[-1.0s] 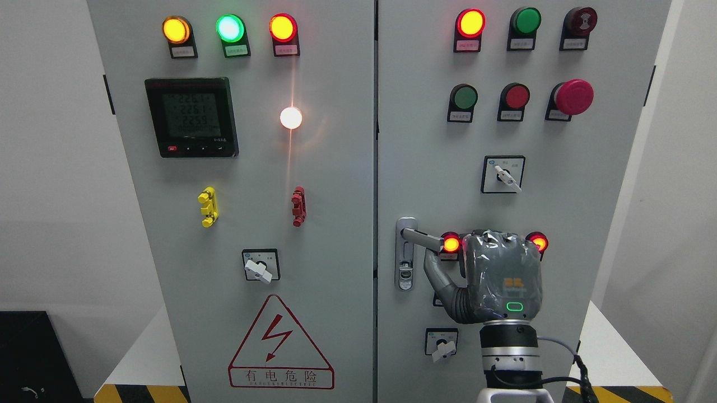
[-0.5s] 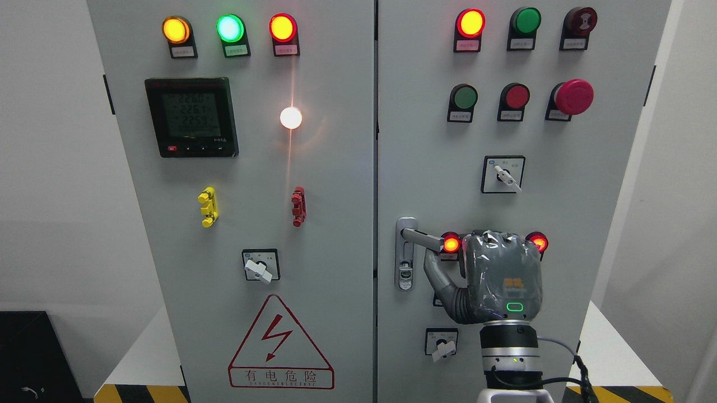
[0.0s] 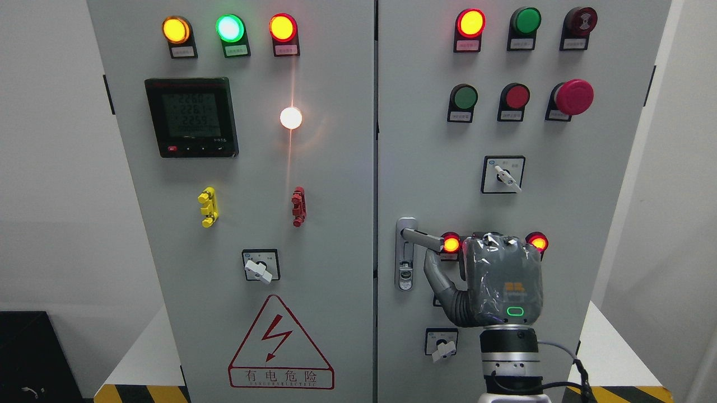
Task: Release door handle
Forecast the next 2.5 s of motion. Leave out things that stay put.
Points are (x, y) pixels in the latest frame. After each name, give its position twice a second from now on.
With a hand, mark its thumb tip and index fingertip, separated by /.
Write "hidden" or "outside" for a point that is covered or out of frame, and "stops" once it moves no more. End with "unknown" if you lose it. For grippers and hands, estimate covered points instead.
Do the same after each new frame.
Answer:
grey five-fingered robot hand: (429, 251)/(463, 245) (428, 264)/(461, 259) (428, 291)/(459, 283) (429, 323)/(456, 311) (452, 328)/(481, 295) (485, 323)/(518, 261)

